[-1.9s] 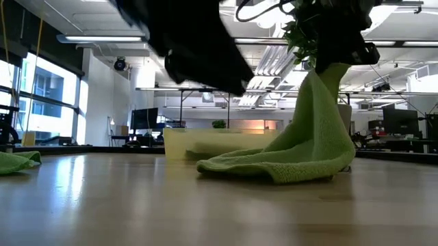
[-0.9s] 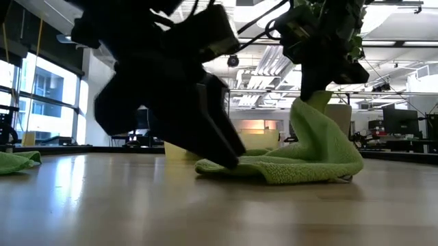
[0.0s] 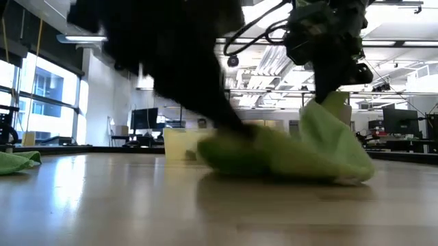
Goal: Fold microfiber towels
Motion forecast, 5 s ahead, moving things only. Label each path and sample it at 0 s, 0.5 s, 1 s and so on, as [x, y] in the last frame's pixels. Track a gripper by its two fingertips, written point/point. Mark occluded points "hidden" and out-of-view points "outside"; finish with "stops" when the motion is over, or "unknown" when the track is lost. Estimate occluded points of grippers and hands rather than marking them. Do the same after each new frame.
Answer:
green microfiber towel: [298, 149] [284, 92] [257, 90] [241, 118] [249, 115] [253, 131] [257, 146] [260, 160] [264, 168] [268, 173] [264, 176]
robot's left gripper: [253, 140]/[253, 140] [228, 0]/outside outside [201, 63]/[201, 62] [196, 56]/[196, 56] [166, 77]/[166, 77] [140, 121]/[140, 118] [175, 122]/[175, 115] [163, 177]/[166, 176] [166, 171]/[169, 177] [180, 157]/[184, 161]
robot's right gripper: [320, 103]/[320, 103] [384, 70]/[384, 70] [323, 31]/[323, 31] [302, 57]/[302, 57] [297, 56]/[297, 56] [345, 79]/[345, 79] [378, 108]/[378, 108] [368, 115]/[368, 115] [382, 131]/[382, 131] [373, 97]/[369, 113] [381, 128]/[364, 138]

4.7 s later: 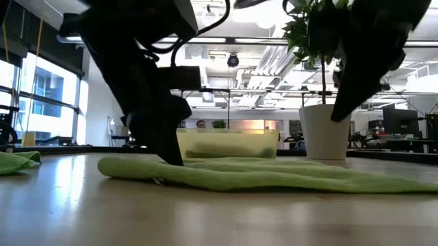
green microfiber towel: [264, 176] [264, 176] [261, 175] [252, 174] [248, 172] [252, 166] [257, 160] [252, 152] [241, 141] [253, 144] [265, 146]
robot's left gripper: [173, 164]/[177, 170] [185, 134]/[186, 129] [132, 113]/[121, 94] [122, 111]/[112, 90] [168, 105]/[160, 95] [216, 86]/[221, 78] [239, 114]/[248, 110] [244, 154]/[258, 154] [212, 164]/[222, 168] [169, 136]/[175, 140] [184, 130]/[190, 135]
robot's right gripper: [336, 112]/[334, 121] [404, 134]/[374, 141] outside/[410, 193] [387, 202]/[381, 200] [402, 174]/[402, 174] [342, 118]/[342, 118] [295, 122]/[295, 122] [281, 118]/[281, 118] [281, 89]/[281, 89] [308, 104]/[308, 104] [306, 107]/[306, 107]

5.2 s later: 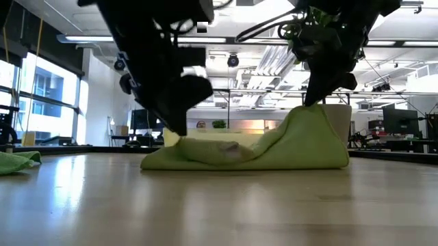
green microfiber towel: [270, 147] [270, 147] [270, 148] [263, 147] [252, 144] [245, 143] [259, 150] [270, 156] [269, 157] [265, 157] [264, 157]
robot's left gripper: [176, 131]/[184, 136] [205, 113]/[207, 116] [208, 150]/[207, 157] [206, 156]/[205, 163] [205, 159]/[205, 160] [204, 113]/[204, 113] [195, 118]/[196, 117] [211, 111]/[214, 104] [218, 161]/[220, 164] [210, 178]/[212, 177] [213, 177]/[218, 173]
robot's right gripper: [307, 107]/[307, 107] [308, 108]/[309, 108] [309, 108]/[309, 108] [309, 108]/[309, 108] [309, 108]/[309, 108] [332, 108]/[332, 108] [337, 107]/[337, 107] [337, 111]/[337, 111] [335, 109]/[335, 109] [338, 108]/[338, 108] [341, 107]/[341, 107]

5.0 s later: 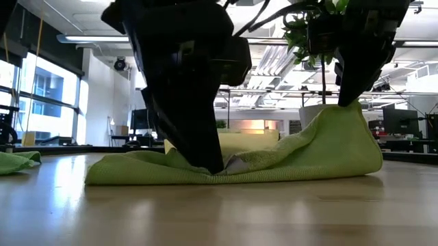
green microfiber towel: [264, 157] [261, 155] [246, 145] [217, 116] [223, 104] [221, 125] [219, 147] [218, 155] [219, 160] [220, 165] [220, 165]
robot's left gripper: [213, 177]/[218, 173] [216, 176]/[218, 175] [227, 87]/[227, 87] [182, 51]/[182, 51] [186, 16]/[186, 16] [185, 36]/[185, 36] [156, 100]/[156, 100] [155, 122]/[155, 122] [153, 134]/[153, 134] [153, 134]/[157, 136] [151, 130]/[156, 130]
robot's right gripper: [341, 107]/[341, 107] [341, 107]/[341, 107] [345, 94]/[345, 94] [309, 69]/[309, 69] [299, 41]/[299, 41] [382, 86]/[382, 86] [335, 116]/[335, 116] [302, 140]/[302, 140] [297, 142]/[296, 141] [316, 94]/[314, 98] [350, 23]/[340, 38]

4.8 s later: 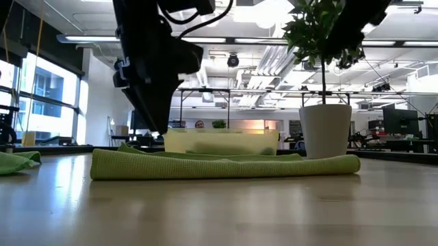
green microfiber towel: [220, 165] [220, 165] [220, 165] [220, 165] [220, 165] [220, 165] [217, 163] [218, 154] [219, 146] [259, 149] [278, 152]
robot's left gripper: [155, 131]/[163, 134] [134, 131]/[138, 131] [87, 132]/[94, 131] [107, 164]/[125, 163] [103, 171]/[124, 170] [117, 174]/[133, 172] [123, 165]/[124, 165] [135, 112]/[135, 112] [208, 97]/[208, 97] [271, 107]/[271, 107] [291, 123]/[291, 123]
robot's right gripper: [325, 48]/[321, 59] [375, 17]/[362, 35] [375, 15]/[363, 33] [375, 14]/[361, 32] [366, 3]/[353, 22] [343, 8]/[338, 26] [337, 26]/[334, 42] [338, 29]/[336, 45] [331, 31]/[332, 47] stops

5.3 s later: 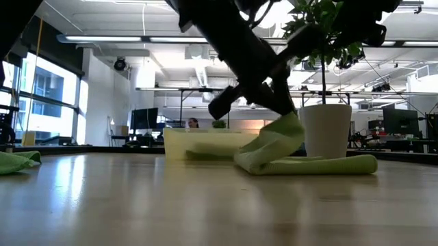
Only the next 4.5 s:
green microfiber towel: [296, 154] [305, 152] [314, 149] [318, 147] [320, 150] [326, 155] [331, 159] stops
robot's left gripper: [296, 115]/[297, 115] [318, 115]/[318, 115] [326, 107]/[326, 107] [320, 103]/[320, 103] [321, 103]/[328, 98] [319, 95]/[333, 80] [324, 113]/[338, 100] [291, 143]/[306, 137] [266, 161]/[276, 165] [289, 129]/[298, 130]
robot's right gripper: [331, 32]/[333, 48] [331, 32]/[333, 48] [352, 67]/[353, 76] [359, 64]/[357, 74] [354, 61]/[353, 72] [350, 60]/[350, 71] [344, 63]/[345, 72] [339, 89]/[336, 91] [323, 92]/[323, 96] [326, 94]/[326, 98]

